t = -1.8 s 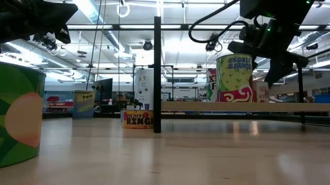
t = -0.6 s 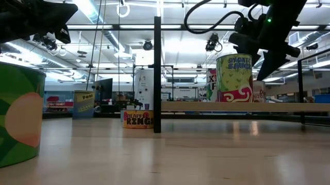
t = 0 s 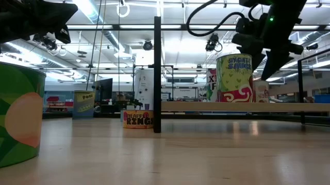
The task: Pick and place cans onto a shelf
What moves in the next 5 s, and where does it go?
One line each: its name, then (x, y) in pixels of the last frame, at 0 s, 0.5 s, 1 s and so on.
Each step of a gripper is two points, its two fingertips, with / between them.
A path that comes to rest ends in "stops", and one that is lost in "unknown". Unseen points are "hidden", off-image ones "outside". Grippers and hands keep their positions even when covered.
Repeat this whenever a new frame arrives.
green sliced peaches can: (0, 114) (0, 114) (0, 114) (0, 114) (0, 114) (0, 114) (0, 114) (0, 114) (0, 114) (0, 114) (16, 116)
robot's left gripper: (77, 8)/(77, 8) (77, 8)/(76, 8) (77, 8)/(77, 8) (77, 8)/(76, 8) outside outside outside outside outside outside (55, 112)/outside
robot's right gripper: (245, 79)/(263, 79) (237, 56)/(251, 57) (208, 4)/(214, 16) outside/(196, 3) outside/(237, 15) outside/(252, 16) outside/(253, 12) outside/(252, 14) outside/(254, 18) outside/(255, 18) outside

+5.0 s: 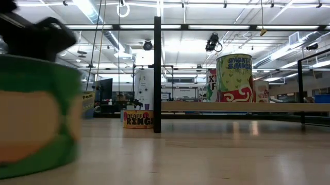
green sliced peaches can: (16, 116) (204, 95) (247, 85) (242, 83) (273, 46) (289, 46) (264, 70) (201, 83) (107, 94) (88, 104) (89, 112)
robot's left gripper: (55, 112)/outside (196, 91)/(193, 100) (230, 86)/(229, 91) (216, 100)/(223, 85) (243, 61)/(239, 61) (259, 60)/(234, 60) (236, 88)/(224, 79) (202, 98)/(242, 38) (67, 110)/(97, 101) (72, 107)/(101, 100) (50, 86)/(38, 77)
robot's right gripper: outside outside outside/(270, 1) outside/(283, 4) outside/(288, 54) outside/(277, 48) outside/(270, 49) outside/(271, 52) outside/(271, 53) outside/(270, 52) outside/(265, 55)

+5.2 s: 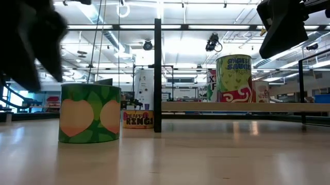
green sliced peaches can: (90, 114) (157, 116) (197, 117) (214, 117) (237, 117) (237, 117) (240, 117) (285, 61) (318, 30) (295, 75) (282, 87)
robot's left gripper: (60, 84)/(35, 94) (125, 95)/(115, 96) (150, 66)/(144, 50) (144, 126)/(141, 128) (182, 127)/(186, 129) (188, 119)/(194, 119) (189, 116)/(197, 116) (176, 71)/(179, 58) (181, 40)/(185, 19) (189, 34)/(195, 6) (180, 25)/outside
robot's right gripper: outside/(264, 55) outside/(266, 56) (280, 19)/(233, 38) (246, 16)/(191, 39) (294, 89)/(208, 88) (282, 79)/(201, 81) (272, 82)/(204, 89) (323, 35)/(241, 57) outside/(293, 21) (302, 60)/(270, 64) (287, 75)/(260, 77)

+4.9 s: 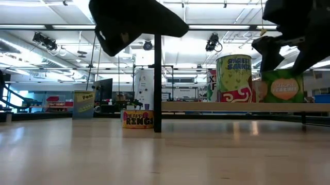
yellow pineapple rings can: (139, 119) (139, 119) (139, 119) (139, 119) (139, 119) (136, 119) (145, 103) (164, 76) (183, 50) (189, 60) (190, 81)
robot's left gripper: (183, 30)/outside (177, 23)/outside (112, 38)/(113, 29) (123, 101)/(128, 98) (133, 115)/(134, 117) (141, 124)/(142, 128) (123, 88)/(116, 80) outside (191, 17)/(195, 2) (186, 69)/(189, 64) (189, 86)/(193, 83)
robot's right gripper: (291, 74)/(262, 76) (288, 75)/(258, 76) (290, 15)/(258, 30) outside/(304, 2) outside/(307, 0) outside/(308, 1) outside/(291, 0) outside outside outside outside

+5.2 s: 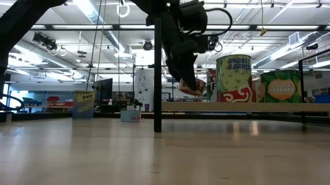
yellow pineapple rings can: (192, 86) (188, 90) (186, 91) (186, 91) (185, 93) (185, 95) stops
robot's left gripper: (191, 92)/(195, 90) (186, 97)/(189, 96) (185, 98)/(187, 96) (184, 98)/(187, 96) (184, 98)/(186, 97) (184, 98)/(186, 97) (183, 98)/(186, 97) (183, 91)/(185, 89) (213, 50)/(216, 37) (227, 66)/(228, 64) (221, 71)/(222, 71)

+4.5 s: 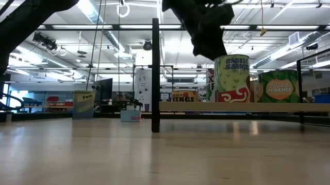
robot's left gripper: (227, 66)/(228, 64) (221, 71)/(222, 71) (216, 79)/(216, 79) (214, 80)/(215, 80) (215, 66)/(216, 65) (193, 60)/(193, 60) (194, 79)/(194, 79) (200, 77)/(200, 77) (191, 52)/(191, 52) (201, 66)/(201, 66) (214, 68)/(214, 67)

